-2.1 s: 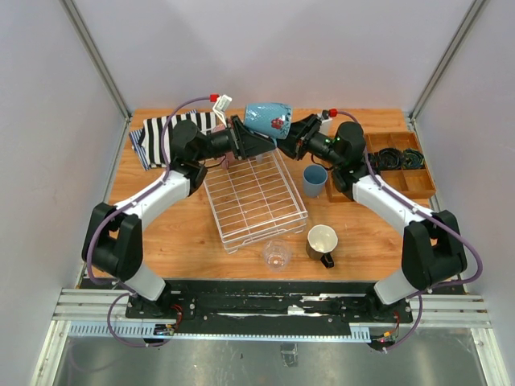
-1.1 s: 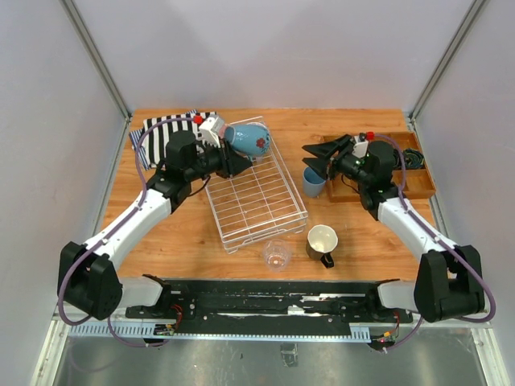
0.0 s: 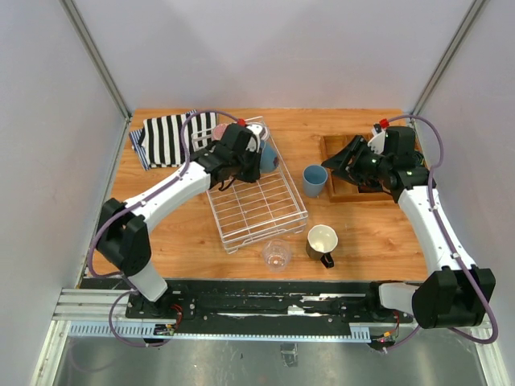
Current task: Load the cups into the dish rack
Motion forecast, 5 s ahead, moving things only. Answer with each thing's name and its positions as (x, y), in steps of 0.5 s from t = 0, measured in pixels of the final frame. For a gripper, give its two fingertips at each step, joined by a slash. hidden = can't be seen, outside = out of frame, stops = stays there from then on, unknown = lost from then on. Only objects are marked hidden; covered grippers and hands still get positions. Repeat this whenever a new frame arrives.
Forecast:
blue floral mug: (262, 157) (265, 167) (268, 171) (269, 171) (268, 170) (268, 167) (268, 165) stops
robot's left gripper: (255, 175)/(259, 176) (254, 183)/(258, 184) (258, 186)/(262, 188) (259, 186)/(263, 187) (260, 185)/(263, 187) (256, 185)/(264, 188) (253, 185)/(266, 189) (256, 179)/(269, 182) (255, 180)/(268, 183) (253, 178)/(269, 182) (247, 176)/(267, 180)
robot's right gripper: (323, 164)/(331, 172) (332, 163)/(339, 171) (333, 163)/(340, 171) (334, 164)/(341, 172) (335, 164)/(342, 172) (335, 164)/(342, 173) (335, 164)/(342, 173) (334, 165)/(342, 174) (335, 166)/(342, 175) (335, 169)/(342, 178) (335, 192)/(346, 198)

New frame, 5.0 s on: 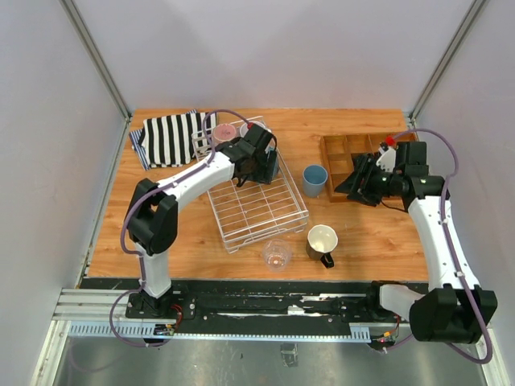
black mug with cream interior: (322, 244) (322, 244) (322, 244) (322, 243) (321, 241) (322, 242) (326, 213) (306, 167) (296, 156) (278, 154) (273, 153)
robot's left gripper: (247, 176)/(267, 180) (244, 167)/(266, 171) (240, 162)/(263, 166) (240, 163)/(262, 166) (238, 168)/(261, 171) (241, 175)/(263, 177) (256, 182)/(275, 182) (273, 192)/(282, 185) (283, 177)/(282, 165) (286, 177)/(283, 163) (284, 174)/(284, 170)
robot's right gripper: (336, 190)/(346, 197) (332, 215)/(346, 215) (326, 230)/(341, 228) (324, 234)/(338, 231) (324, 231)/(330, 230) (334, 238)/(336, 238) (340, 208)/(342, 208) (319, 160)/(320, 160) (310, 153)/(311, 153) (287, 150)/(288, 150) (287, 148)/(288, 148)

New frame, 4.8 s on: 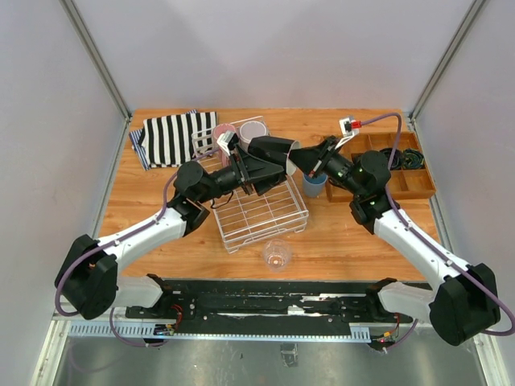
black mug with cream interior: (273, 154) (274, 151) (262, 152) (250, 154) (243, 164) (239, 171) (241, 169) stops
robot's left gripper: (285, 176)/(282, 167) (284, 173)/(284, 170) (273, 173)/(274, 171) (250, 177)/(253, 177) (233, 184)/(237, 185) (229, 187)/(233, 188) (232, 186)/(236, 187) (235, 181)/(238, 182) (230, 181)/(243, 186) (223, 164)/(243, 170) (212, 154)/(236, 158)
robot's right gripper: (287, 150)/(288, 150) (287, 148)/(290, 147) (302, 157)/(319, 152) (314, 170)/(335, 164) (317, 177)/(339, 171) (317, 180)/(340, 175) (318, 182)/(341, 177) (321, 182)/(345, 177) (319, 179)/(344, 175) (312, 170)/(336, 171) (308, 169)/(320, 171)

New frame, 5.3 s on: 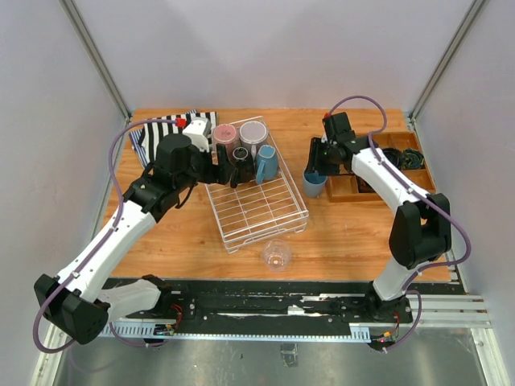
plain blue tumbler: (315, 180) (316, 181) (323, 177) (329, 161) (305, 155) (289, 151) (279, 152) (275, 150) (273, 154) (276, 167) (278, 180)
robot's left gripper: (210, 162)/(234, 166) (206, 166)/(229, 170) (210, 170)/(233, 174) (239, 181)/(257, 178) (265, 173)/(271, 159) (267, 167)/(270, 151) (268, 159)/(269, 143) (268, 157)/(268, 142) (266, 157)/(268, 146) (263, 167)/(276, 164) (260, 176)/(278, 179)
robot's right gripper: (306, 172)/(318, 174) (300, 179)/(307, 180) (308, 178)/(309, 178) (333, 149)/(334, 150) (309, 151)/(309, 151) (298, 144)/(299, 144) (288, 146)/(288, 147) (285, 144)/(285, 144) (284, 146)/(286, 154) (321, 156)/(333, 163) (324, 166)/(339, 172)

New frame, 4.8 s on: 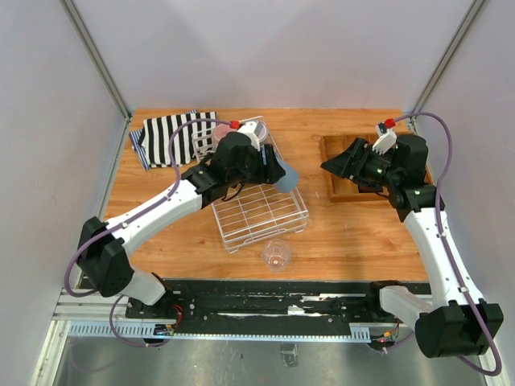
plain blue tumbler: (282, 175) (273, 187) (276, 186) stops
clear plastic cup: (277, 255) (277, 255) (277, 255) (277, 255) (277, 255) (277, 255) (277, 255) (277, 255) (277, 255) (277, 256) (287, 242)
robot's left gripper: (266, 170)/(283, 171) (260, 180)/(278, 184) (264, 181)/(281, 186) (268, 178)/(285, 184) (266, 177)/(287, 185) (264, 171)/(290, 179) (250, 159)/(279, 165) (236, 182)/(260, 183) (233, 184)/(255, 187) (232, 186)/(252, 190) (242, 184)/(259, 184)
robot's right gripper: (323, 164)/(337, 170) (324, 167)/(339, 173) (326, 168)/(341, 174) (326, 169)/(342, 174) (327, 167)/(343, 172) (327, 171)/(343, 176) (312, 214)/(329, 211) (295, 253)/(310, 251) (281, 253)/(296, 254) (288, 254)/(289, 255) (299, 248)/(300, 248)

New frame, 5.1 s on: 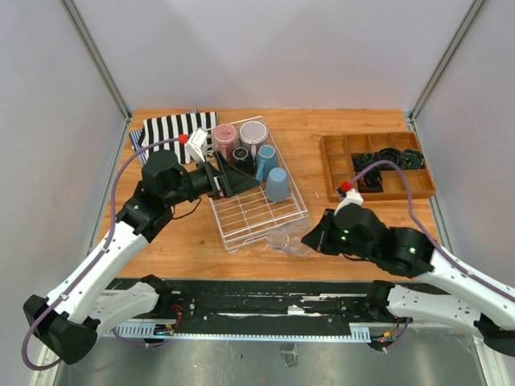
clear plastic cup: (290, 239) (292, 190) (282, 168) (274, 161) (272, 159) (268, 164) (254, 183) (254, 191) stops
robot's left gripper: (246, 184)/(259, 181) (262, 181)/(262, 163) (264, 180)/(264, 159) (266, 170)/(267, 148) (266, 160)/(263, 141) (262, 162)/(263, 148) (242, 178)/(255, 173) (242, 182)/(261, 185) (237, 180)/(256, 184) (239, 184)/(258, 188) (241, 183)/(261, 188)
robot's right gripper: (304, 238)/(305, 238) (309, 188)/(309, 189) (293, 168)/(294, 168) (284, 164)/(285, 165) (283, 161)/(283, 161) (280, 163)/(293, 167) (314, 174)/(339, 178) (318, 180)/(345, 182) (322, 181)/(350, 183) (325, 181)/(353, 182) (326, 180)/(355, 182)

